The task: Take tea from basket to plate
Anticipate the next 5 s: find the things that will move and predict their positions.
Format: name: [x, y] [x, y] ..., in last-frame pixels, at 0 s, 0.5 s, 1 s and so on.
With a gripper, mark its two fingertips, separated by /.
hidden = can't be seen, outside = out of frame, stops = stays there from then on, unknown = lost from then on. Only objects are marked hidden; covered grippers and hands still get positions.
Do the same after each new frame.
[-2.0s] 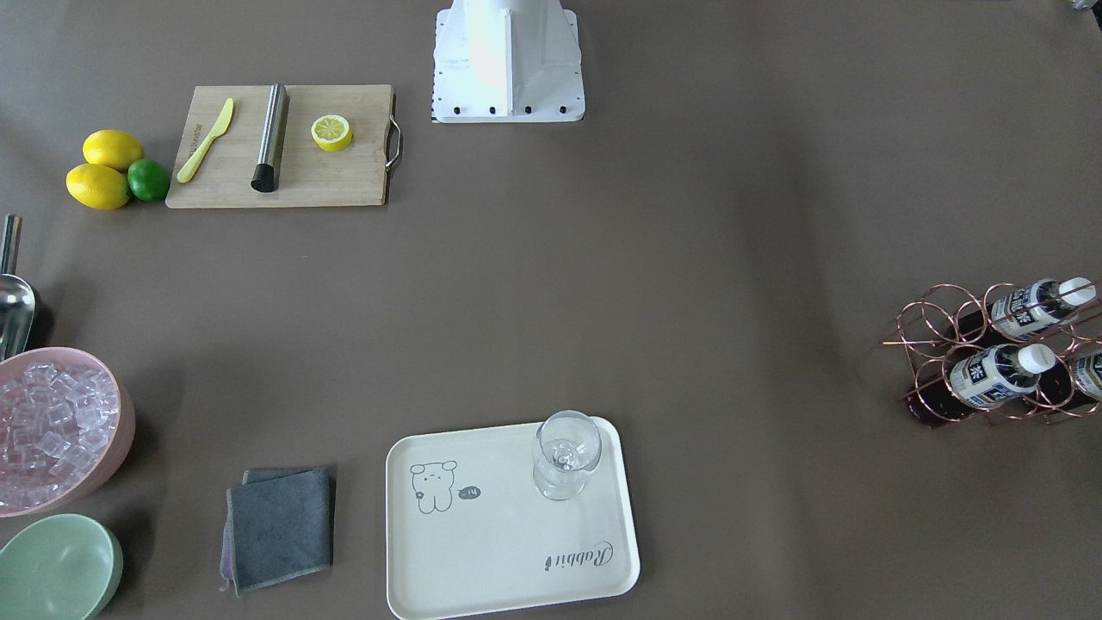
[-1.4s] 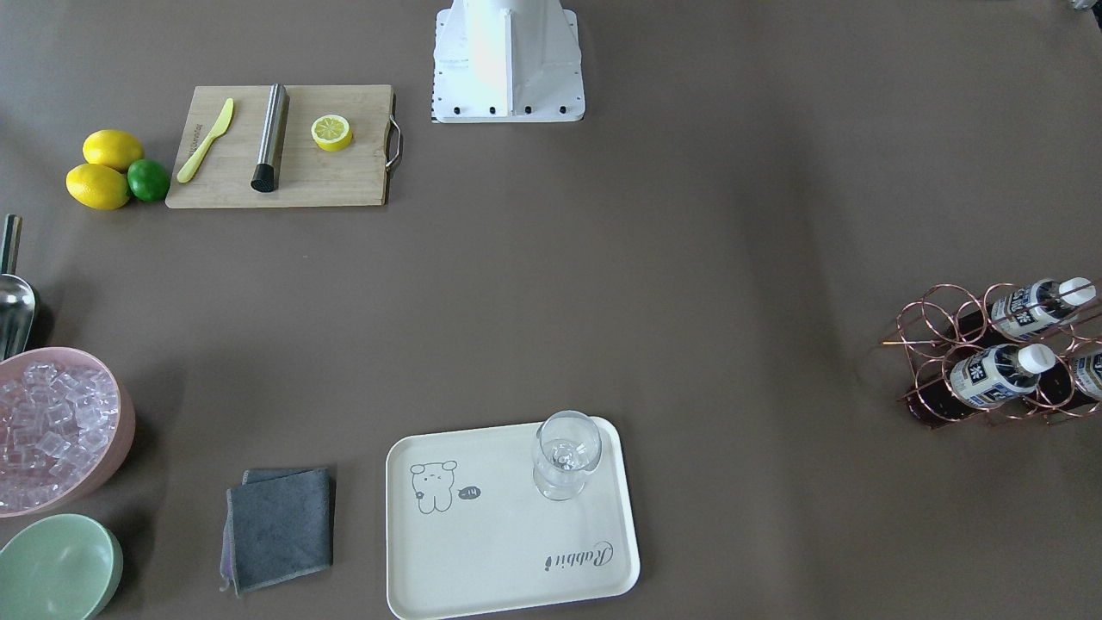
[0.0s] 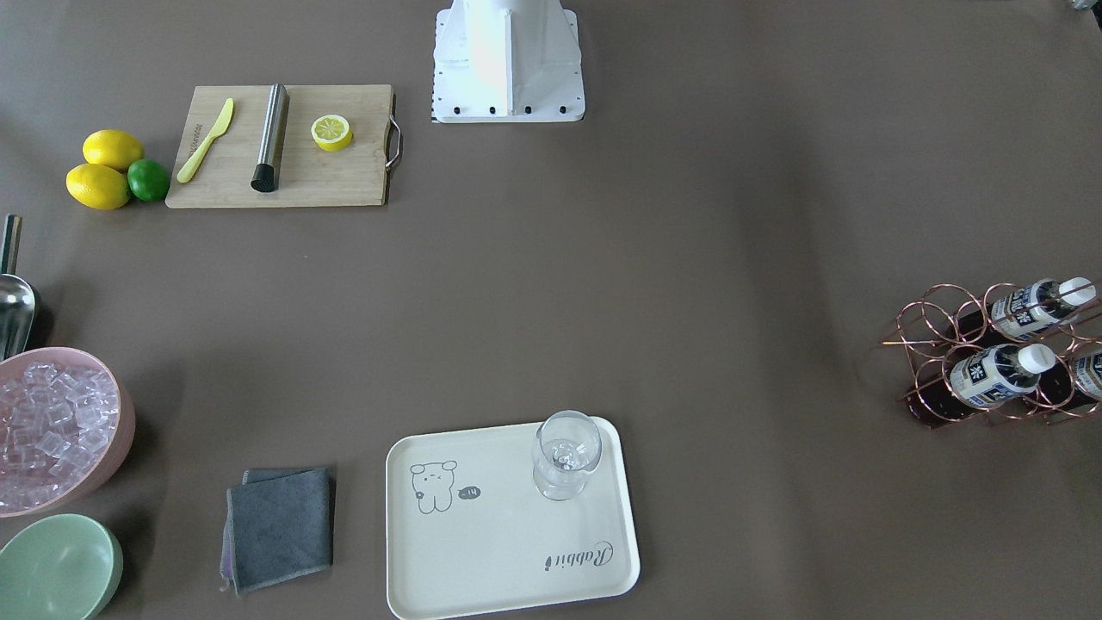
copper wire basket: [1006, 350] [1006, 350] [1006, 350] [1006, 350] [1006, 350] [1006, 350] [1006, 350] [1003, 348] [997, 342] [977, 319] [928, 304]
tea bottle: [976, 382] [976, 382] [976, 382] [976, 382] [976, 382] [976, 382] [976, 382] [976, 383] [971, 380] [942, 356] [882, 339]
tea bottle: [1023, 313] [1023, 313] [1023, 313] [1023, 313] [1023, 313] [1023, 313] [1023, 313] [1019, 312] [1011, 306] [993, 283] [943, 268]
tea bottle: [1092, 377] [1092, 377] [1092, 377] [1092, 377] [1092, 377] [1092, 377] [1092, 377] [1090, 371] [1085, 362] [1068, 345] [1017, 335]
robot's left gripper: outside outside outside outside outside outside outside outside outside outside outside/[1100, 226]

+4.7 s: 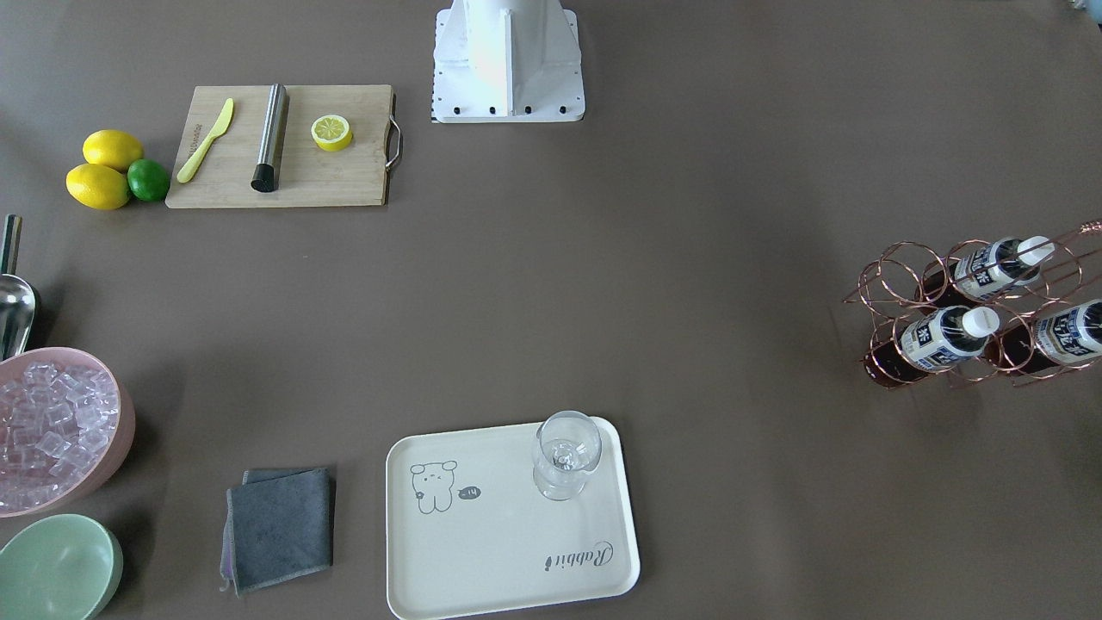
copper wire basket: [968, 308] [894, 301] [818, 292] [724, 268] [643, 249] [604, 243] [578, 240] stops
tea bottle: [928, 344] [843, 334] [756, 323] [660, 299] [577, 279] [538, 272] [511, 267] stops
tea bottle: [985, 272] [908, 264] [828, 254] [729, 231] [642, 212] [603, 207] [576, 204] stops
tea bottle: [1061, 338] [981, 333] [898, 326] [799, 296] [713, 271] [672, 263] [643, 258] stops
robot's left gripper: outside [1072, 241]/[1060, 224] [943, 216]/[934, 201] [795, 182]/[787, 167] [686, 152]/[679, 138] [613, 141]/[607, 127] [598, 154]/[593, 140] [574, 162]/[570, 149] [585, 158]/[581, 145] [600, 149]/[596, 136] [606, 148]/[602, 135]
robot's right gripper: outside outside outside [97, 294]/[29, 328] [187, 287]/[124, 333] [310, 243]/[260, 300] [359, 232]/[310, 293] [431, 244]/[382, 305] [455, 232]/[407, 294] [490, 200]/[446, 261] [507, 189]/[465, 245]

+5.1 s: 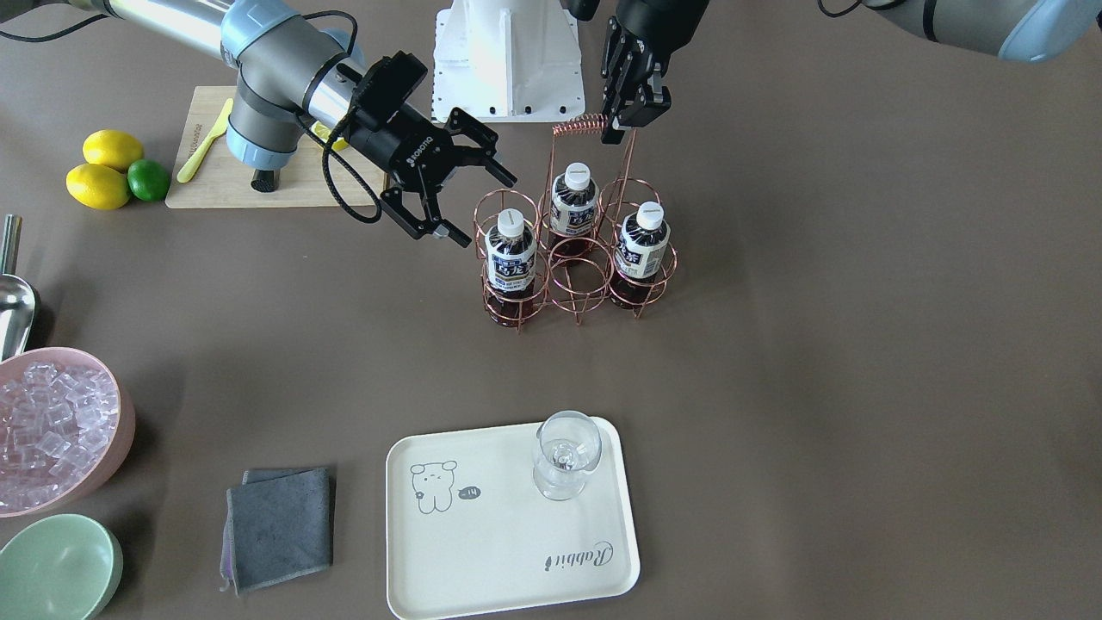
tea bottle: [511, 265] [511, 265] [511, 265] [511, 265] [511, 265] [510, 261] [509, 254] [507, 247] [487, 256] [459, 272] [408, 338]
robot's right gripper: [512, 188]/[470, 243] [525, 189]/[484, 242] [531, 197]/[490, 247] [532, 214]/[506, 245] [533, 221]/[509, 249] [534, 224]/[519, 242] [537, 210]/[521, 229] [521, 206]/[503, 226] [528, 179]/[508, 200] [503, 190]/[481, 212] [406, 284]/[377, 305]

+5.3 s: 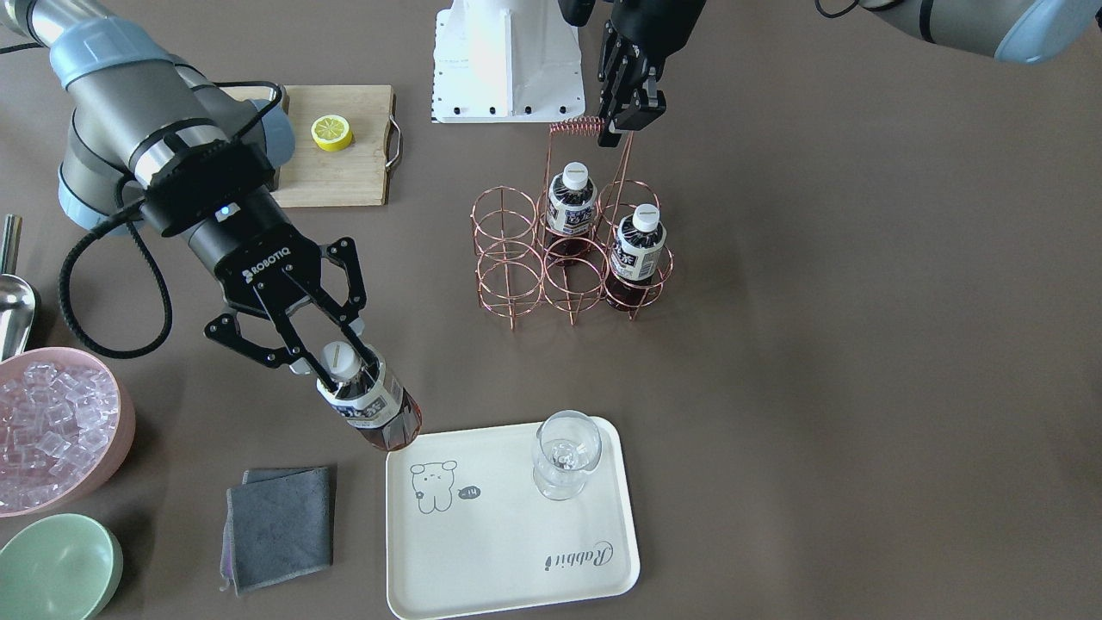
copper wire basket: [573, 243] [592, 247] [610, 251] [708, 267] [822, 287] [942, 327] [994, 351] [998, 357] [1002, 363] [995, 356] [993, 354]
tea bottle: [370, 398] [401, 447] [432, 497] [441, 505] stops
tea bottle: [572, 208] [590, 213] [608, 218] [711, 234] [831, 252] [958, 291] [1013, 315] [1017, 322] [1021, 330] [1010, 324] [1006, 321]
tea bottle: [637, 255] [658, 261] [679, 268] [783, 290] [903, 316] [1032, 353] [1086, 376] [1085, 386] [1085, 395] [1076, 388] [1073, 384]
robot's left gripper: [604, 150]/[600, 137] [624, 153]/[619, 141] [663, 155]/[656, 142] [801, 175]/[792, 161] [969, 204]/[957, 189] outside outside outside outside outside outside
robot's right gripper: [370, 361]/[340, 383] [402, 441]/[372, 464] [442, 489]/[413, 511] [443, 503]/[414, 522] [453, 496]/[424, 515] [473, 472]/[402, 519] [482, 439]/[403, 493] [347, 440]/[259, 483] [170, 447]/[74, 476] [5, 359]/outside outside

